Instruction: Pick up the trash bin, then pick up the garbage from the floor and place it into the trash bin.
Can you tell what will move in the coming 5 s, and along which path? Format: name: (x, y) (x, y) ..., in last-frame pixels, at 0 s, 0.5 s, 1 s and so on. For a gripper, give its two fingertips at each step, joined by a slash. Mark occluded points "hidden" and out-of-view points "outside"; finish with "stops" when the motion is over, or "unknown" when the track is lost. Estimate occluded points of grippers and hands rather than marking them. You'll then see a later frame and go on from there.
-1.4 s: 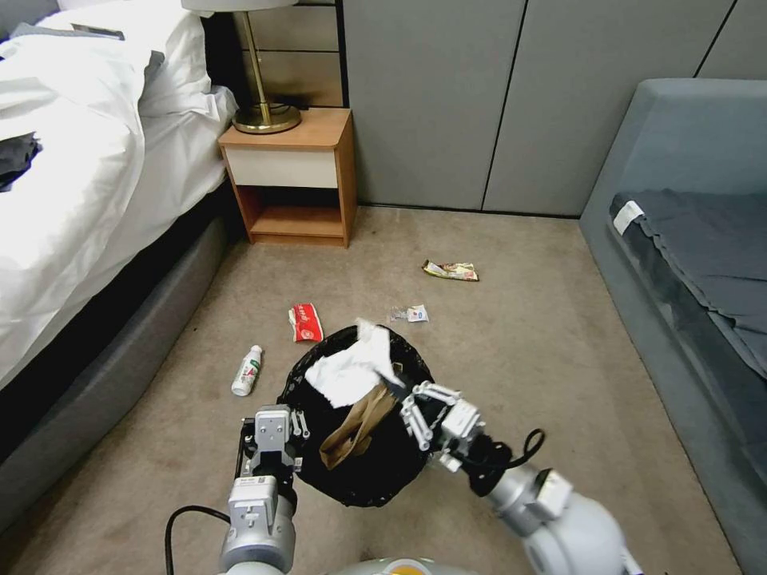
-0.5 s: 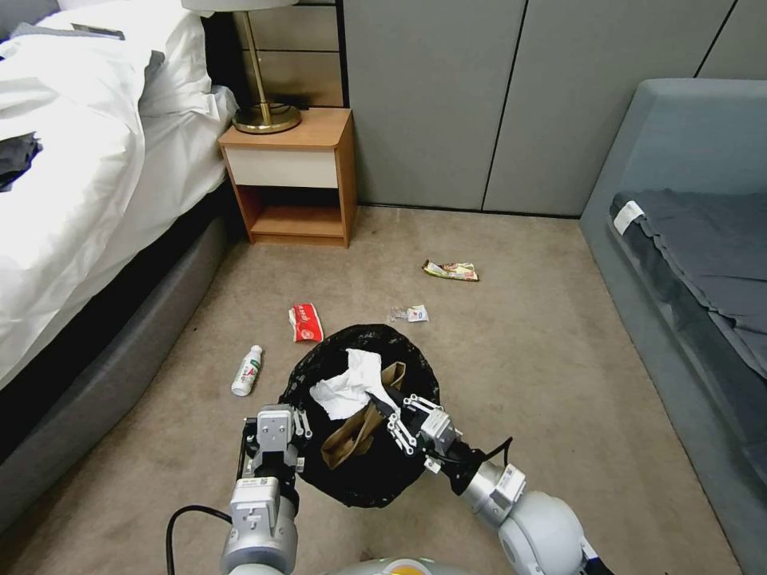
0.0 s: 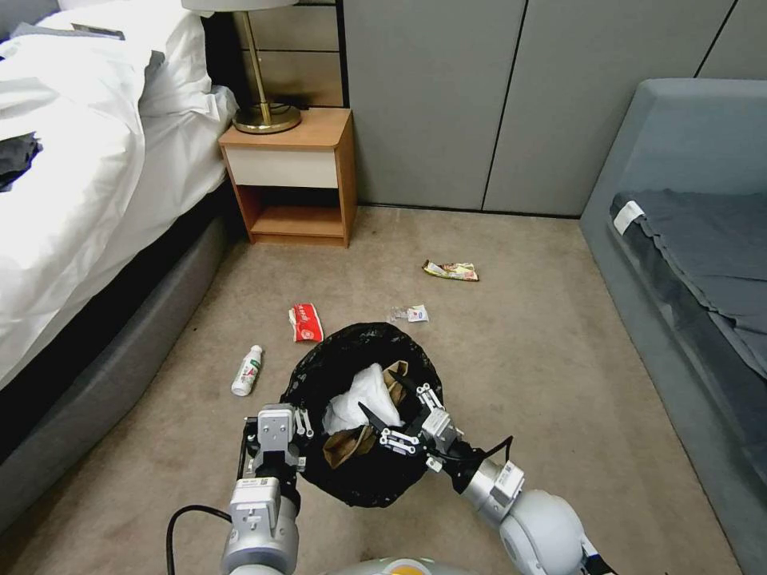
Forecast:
clear bottle with green label: hidden hidden hidden (410, 440) (411, 440) (434, 445) (461, 452) (467, 454) (467, 454) (467, 453) (473, 448)
robot's right gripper: (392, 374)/(362, 408) (399, 374)/(360, 419) (427, 320)/(371, 368) (515, 312)/(447, 336) (529, 328)/(465, 347) (533, 328)/(469, 345) (528, 330)/(465, 349) (517, 345)/(462, 370) (474, 394)/(439, 425) (472, 428)/(441, 458) (488, 441)/(457, 466)

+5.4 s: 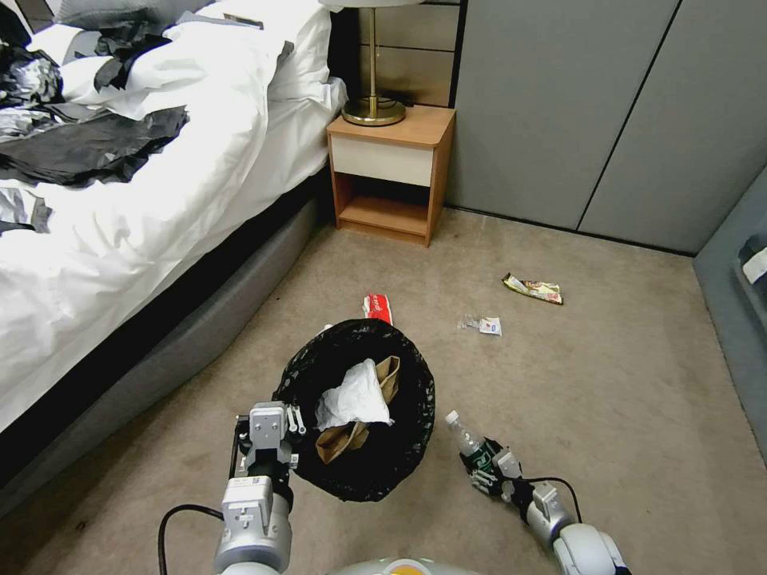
trash bin with black liner: (355, 410) (356, 409) (358, 408) (363, 411) (366, 415) (367, 419) (368, 423) (370, 425) (372, 427) (376, 423) (380, 417)
white tissue: (355, 398) (356, 396) (359, 396) (361, 399) (362, 400) (362, 400) (362, 400) (364, 401) (366, 403) (371, 403) (375, 401)
brown paper bag: (358, 412) (359, 410) (362, 410) (366, 412) (368, 415) (369, 419) (369, 422) (370, 424) (372, 426) (375, 420) (378, 413)
clear bottle with green label: (475, 447) (481, 439) (489, 368) (421, 355) (373, 383) (372, 394) (371, 405) (371, 411) (371, 417) (370, 429) (371, 443)
robot's left gripper: (285, 381)/(286, 381) (286, 381)/(287, 381) (290, 380)/(291, 380) (296, 381)/(297, 381) (298, 380)/(299, 380) (301, 385)/(302, 385) (307, 383)/(308, 383) stops
robot's right gripper: (484, 442)/(462, 458) (478, 442)/(469, 448) (490, 357)/(479, 362) (416, 309)/(401, 324) (365, 384)/(354, 399) (362, 390)/(352, 403) (368, 400)/(359, 412) (371, 405)/(362, 417) (383, 397)/(355, 435) (389, 394)/(354, 444) (383, 373)/(344, 431)

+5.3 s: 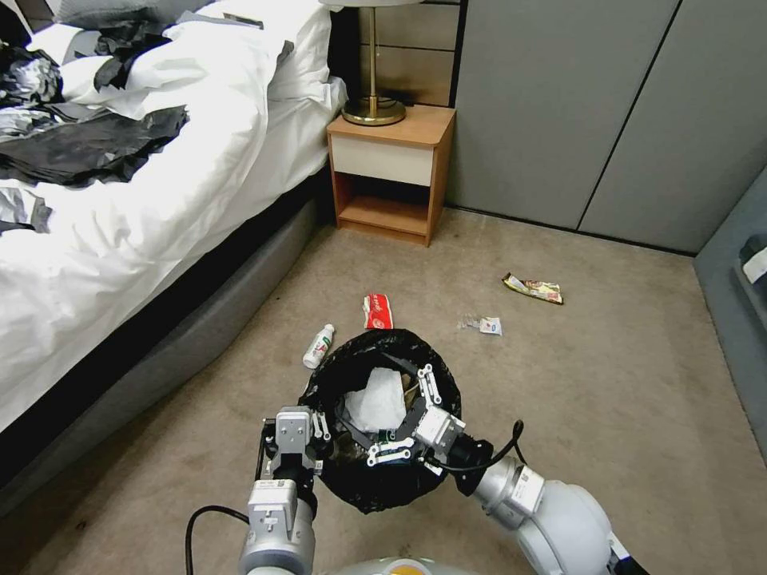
trash bin with black liner: (380, 420) (375, 423) (366, 413) (363, 411) (361, 408) (360, 409) (362, 411) stops
white tissue: (375, 402) (370, 406) (361, 399) (359, 396) (357, 394) (356, 395) (358, 397) stops
brown paper bag: (378, 417) (374, 419) (364, 411) (363, 409) (361, 406) (360, 407) (362, 409) stops
clear bottle with green label: (374, 447) (374, 449) (364, 441) (363, 438) (361, 436) (360, 437) (361, 439) stops
yellow snack wrapper: hidden hidden hidden hidden hidden (455, 425) (500, 442) (516, 448) stops
robot's left gripper: (311, 387)/(312, 387) (308, 389)/(309, 389) (298, 383)/(299, 383) (296, 381)/(297, 381) (293, 379)/(294, 379) (293, 380)/(294, 380) (294, 381)/(295, 381) stops
robot's right gripper: (383, 355)/(340, 417) (432, 303)/(372, 357) (536, 303)/(464, 321) (549, 327)/(481, 338) (543, 317)/(475, 328) (530, 319)/(462, 333) (529, 320)/(461, 335) (532, 323)/(476, 349) (520, 374)/(484, 405) (526, 400)/(496, 431) (528, 405)/(499, 433)

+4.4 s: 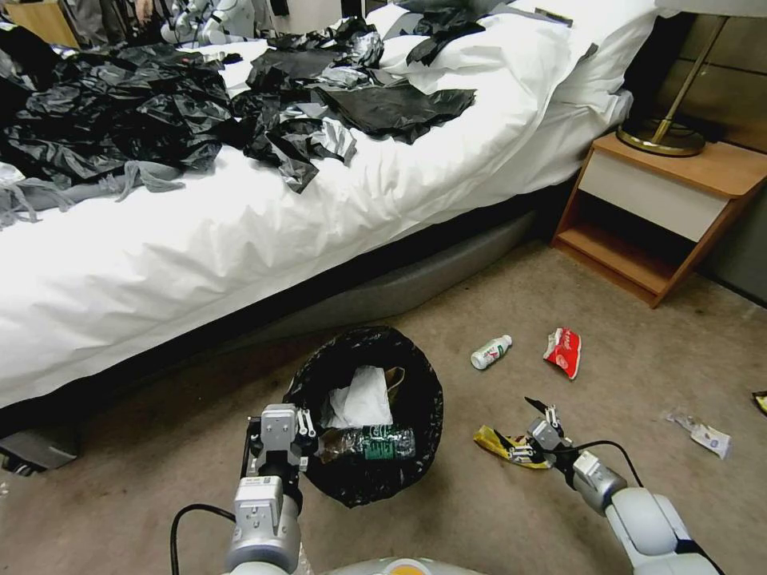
trash bin with black liner: (364, 416) (363, 416) (362, 416) (363, 416) (365, 417) (368, 418) (374, 421) (380, 425) (382, 425) (382, 425) (378, 434)
white tissue: (360, 401) (359, 401) (359, 401) (359, 401) (360, 401) (363, 403) (369, 406) stops
brown paper bag: (363, 413) (363, 413) (362, 413) (362, 413) (364, 413) (367, 415) (373, 418) (379, 422) stops
clear bottle with green label: (362, 443) (361, 443) (361, 443) (361, 444) (362, 444) (366, 446) (372, 450) (378, 453) stops
yellow snack wrapper: (516, 448) (513, 447) (510, 446) (508, 446) (508, 448) (497, 434) (467, 394) (437, 355) (405, 389) (402, 405) (401, 411)
robot's left gripper: (296, 384)/(296, 384) (294, 386)/(295, 386) (293, 386)/(294, 386) (294, 385)/(295, 385) (296, 385)/(297, 385) (297, 385)/(298, 385) (304, 387)/(304, 387) (312, 392)/(313, 392) (314, 391)/(314, 391) (314, 389)/(315, 389) (323, 390)/(324, 390)
robot's right gripper: (526, 400)/(496, 431) (527, 404)/(499, 433) (520, 414)/(492, 442) (505, 432)/(489, 446) (497, 453)/(497, 453) (501, 451)/(501, 451) (500, 334)/(500, 334) (430, 326)/(430, 326) (388, 394)/(388, 394) (387, 407)/(387, 407) (390, 414)/(390, 414)

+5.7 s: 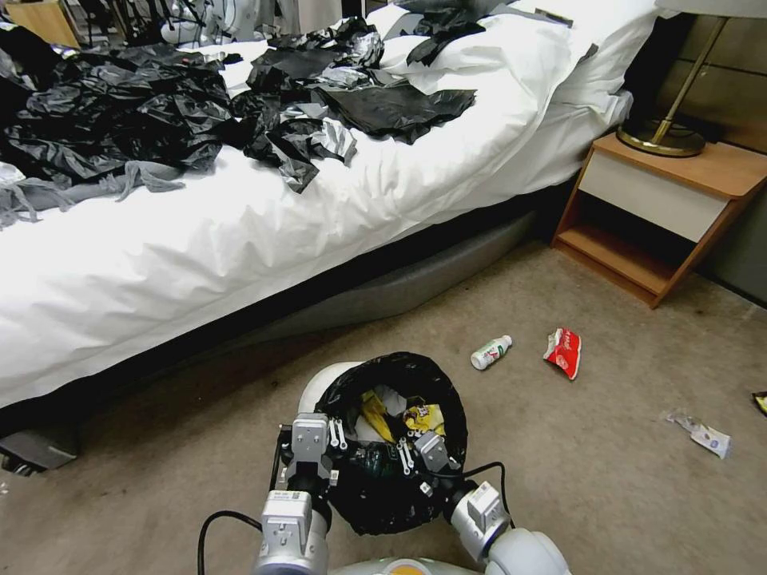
trash bin with black liner: (383, 441) (388, 440) (394, 436) (396, 429) (389, 427) (386, 425) (388, 426) stops
white tissue: (379, 413) (382, 410) (386, 401) (388, 399) (382, 398) (379, 396) (382, 395) stops
brown paper bag: (385, 432) (388, 430) (390, 421) (389, 414) (382, 412) (379, 410) (382, 410) stops
clear bottle with green label: (381, 460) (383, 460) (385, 456) (385, 449) (378, 446) stops
yellow snack wrapper: (401, 417) (399, 421) (397, 425) (390, 424) (386, 422) (384, 420) (387, 421) stops
robot's right gripper: (387, 419)/(386, 419) (386, 419)/(380, 425) (400, 407)/(369, 433) (413, 400)/(368, 440) (443, 361)/(389, 402) (548, 325)/(475, 345) (576, 349)/(505, 357) (574, 357)/(505, 365) (589, 353)/(517, 356) stops

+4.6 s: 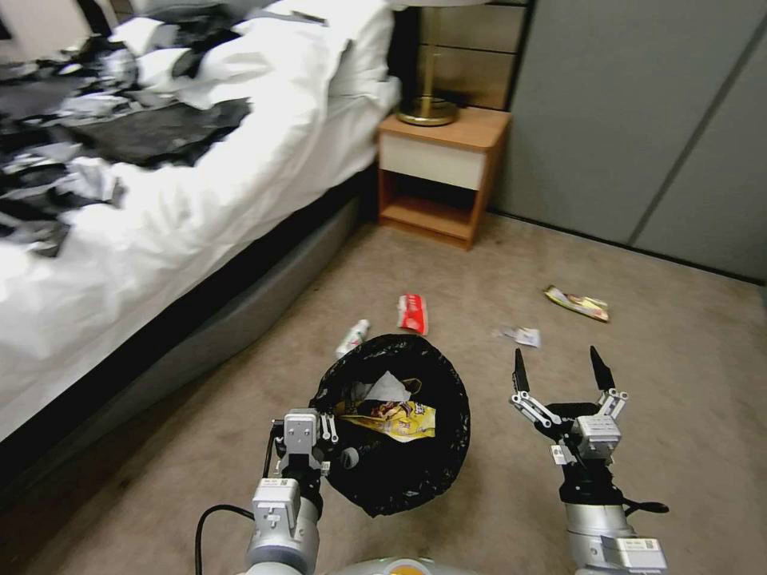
robot's right gripper: (590, 351)/(518, 353) (584, 350)/(512, 355) (581, 351)/(510, 357) (580, 351)/(509, 358) (579, 352)/(509, 358) (577, 353)/(507, 359) (577, 350)/(506, 358) (583, 331)/(514, 342) (560, 340)/(502, 350) (546, 357)/(493, 369) (543, 375)/(493, 387)

